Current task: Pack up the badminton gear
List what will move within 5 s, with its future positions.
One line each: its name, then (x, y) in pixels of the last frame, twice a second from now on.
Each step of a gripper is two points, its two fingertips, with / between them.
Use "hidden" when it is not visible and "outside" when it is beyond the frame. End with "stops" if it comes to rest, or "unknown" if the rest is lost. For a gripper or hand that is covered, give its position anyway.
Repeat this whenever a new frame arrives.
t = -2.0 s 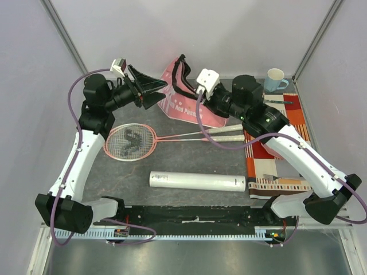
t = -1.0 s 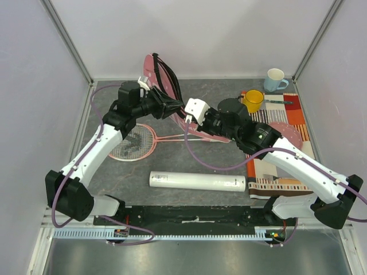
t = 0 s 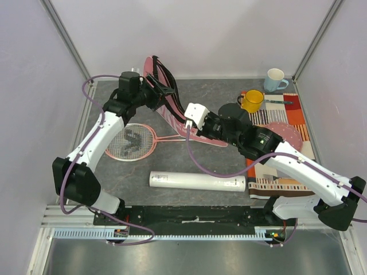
pink racket bag: (176, 109) (175, 111) (173, 115) (171, 116) (172, 116) (173, 119) (171, 122) (169, 119) (167, 114) (162, 111) (151, 113)
robot's left gripper: (167, 100)/(174, 91) (172, 97)/(174, 95) (166, 106)/(166, 106) (166, 106)/(166, 106) (170, 108)/(170, 108) (170, 110)/(170, 110) (161, 115)/(168, 111) (169, 111)/(170, 111) (155, 108)/(156, 108) (148, 110)/(148, 110) (146, 106)/(146, 105)
robot's right gripper: (193, 121)/(193, 121) (192, 123)/(192, 123) (192, 133)/(206, 117) (177, 102)/(192, 98) (174, 104)/(183, 102) (178, 106)/(178, 106) (174, 107)/(174, 107) (173, 102)/(173, 102) (187, 91)/(187, 91) (187, 90)/(187, 90) (160, 103)/(163, 101)

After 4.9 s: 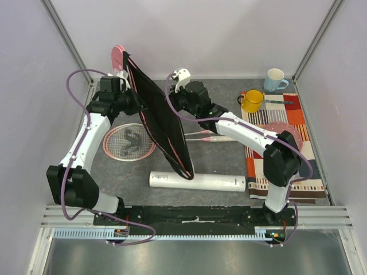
pink racket bag: (156, 112) (141, 115) (122, 109) (103, 103) (96, 101) (97, 101) (95, 100) (91, 97) (115, 94) (138, 107) (151, 116)
pink badminton racket: (163, 140) (163, 140) (163, 140) (163, 140) (163, 140) (163, 138) (159, 131) (164, 90) (180, 65) (175, 73) (172, 97)
robot's left gripper: (147, 107)/(148, 107) (138, 105)/(138, 105) (120, 95)/(121, 95) (94, 95)/(95, 95) (97, 96)/(97, 96) (99, 98)/(99, 97) (97, 98)/(97, 98) (94, 96)/(95, 95) (113, 84)/(114, 83) (140, 98)/(140, 98) (151, 110)/(151, 110)
robot's right gripper: (166, 98)/(166, 98) (161, 101)/(173, 91) (189, 119)/(195, 110) (189, 145)/(191, 136) (193, 144)/(195, 136) (189, 140)/(189, 140) (187, 135)/(187, 135) (192, 110)/(192, 110) (203, 98)/(203, 98) (190, 107)/(190, 107) (183, 129)/(183, 129)

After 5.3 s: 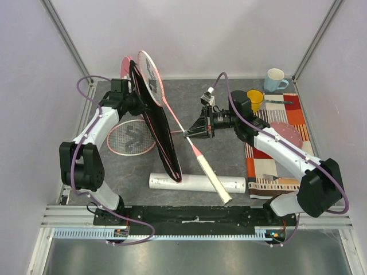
pink racket bag: (152, 117) (153, 115) (153, 115) (154, 115) (154, 116) (161, 114) (167, 112) (173, 110) (174, 111) stops
pink badminton racket: (175, 117) (171, 125) (165, 122) (159, 117) (153, 112) (158, 109) (164, 106) (170, 103) (172, 104) (173, 108) (174, 108)
robot's left gripper: (150, 108)/(150, 108) (150, 104)/(150, 104) (149, 103)/(149, 102) (151, 107)/(151, 107) (153, 106)/(153, 105) (159, 102)/(160, 102) (163, 100)/(163, 99) (167, 100)/(167, 100) (168, 102)/(169, 102) (169, 104)/(169, 103) (171, 104)/(171, 104)
robot's right gripper: (184, 136)/(184, 136) (179, 142)/(179, 142) (177, 146)/(177, 146) (164, 134)/(164, 134) (155, 120)/(155, 120) (164, 109)/(164, 109) (170, 107)/(170, 107) (172, 107)/(179, 105) (197, 123)/(206, 117) (204, 142)/(208, 139) (200, 137)/(202, 136)

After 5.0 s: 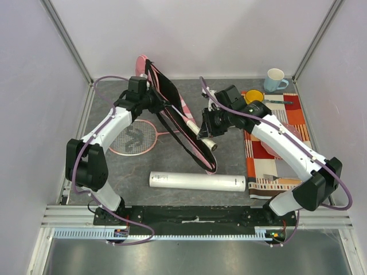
pink racket bag: (175, 112) (175, 110) (174, 105) (174, 102) (174, 101) (174, 100) (158, 98) (136, 96) (115, 94) (109, 92) (110, 93)
pink badminton racket: (174, 108) (174, 107) (173, 104) (172, 102) (171, 101) (169, 100) (151, 98) (128, 95) (104, 92) (99, 90) (101, 89)
robot's left gripper: (171, 105)/(171, 104) (172, 104)/(172, 103) (173, 104)/(173, 104) (172, 104)/(172, 104) (173, 113)/(173, 113) (167, 104)/(168, 103) (143, 88)/(143, 87) (115, 91)/(116, 91) (117, 102)/(117, 102) stops
robot's right gripper: (199, 137)/(201, 137) (198, 142)/(200, 141) (199, 144)/(202, 143) (198, 147)/(201, 145) (186, 137)/(196, 131) (198, 102)/(214, 92) (211, 113)/(225, 106) (198, 126)/(207, 116) (191, 132)/(194, 124) (191, 133)/(192, 129) (189, 129)/(189, 129)

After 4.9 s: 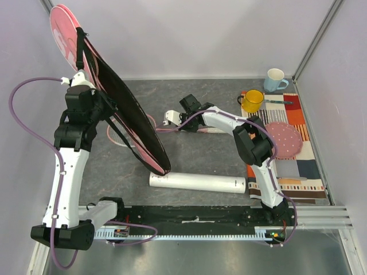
pink racket bag: (109, 92) (112, 96) (109, 84) (127, 92) (146, 103) (157, 113) (159, 114) (159, 115) (160, 115) (163, 115) (165, 116)
pink badminton racket: (101, 88) (102, 93) (99, 81) (119, 89) (139, 101) (152, 113) (154, 114) (155, 116) (156, 115) (158, 116) (161, 116)
pink badminton racket: (165, 130) (169, 119) (182, 99) (189, 87) (189, 81) (176, 92) (168, 111) (169, 120) (166, 121) (165, 117) (167, 116)
robot's left gripper: (114, 102)/(114, 102) (113, 102)/(113, 101) (112, 90)/(112, 90) (114, 87)/(114, 87) (138, 98)/(138, 98) (147, 107)/(147, 106) (150, 106)/(150, 106) (151, 108)/(151, 108) (151, 108)/(152, 108) (154, 109)/(154, 109) (156, 110)/(156, 110)
robot's right gripper: (189, 130)/(189, 130) (192, 122)/(192, 122) (204, 108)/(204, 108) (217, 104)/(217, 104) (210, 109)/(210, 109) (197, 123)/(197, 123) (187, 135)/(187, 135) (185, 141)/(185, 141) (182, 141)/(182, 141) (178, 135)/(178, 135) (176, 127)/(176, 127)

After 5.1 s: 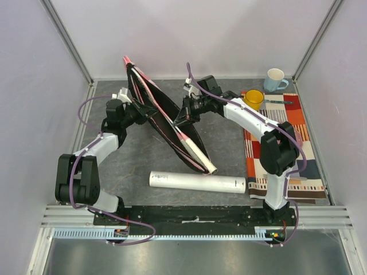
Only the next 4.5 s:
pink racket bag: (165, 116) (170, 117) (171, 115) (172, 113) (172, 115) (173, 115) (174, 115) (172, 114) (170, 114) (169, 115)
robot's left gripper: (158, 110)/(158, 110) (162, 112)/(162, 111) (163, 108)/(164, 108) (164, 109)/(164, 109) (165, 111)/(165, 111) (164, 107)/(165, 107) (165, 108)/(165, 107) (165, 107)/(165, 106) (164, 107)/(164, 107) (162, 109)/(166, 102)
robot's right gripper: (175, 125)/(175, 125) (173, 121)/(173, 121) (172, 118)/(172, 118) (173, 121)/(173, 121) (173, 117)/(178, 114) (184, 122)/(198, 110) (198, 126)/(210, 118) (183, 138)/(191, 130) (175, 142)/(186, 131) (184, 136)/(186, 134)

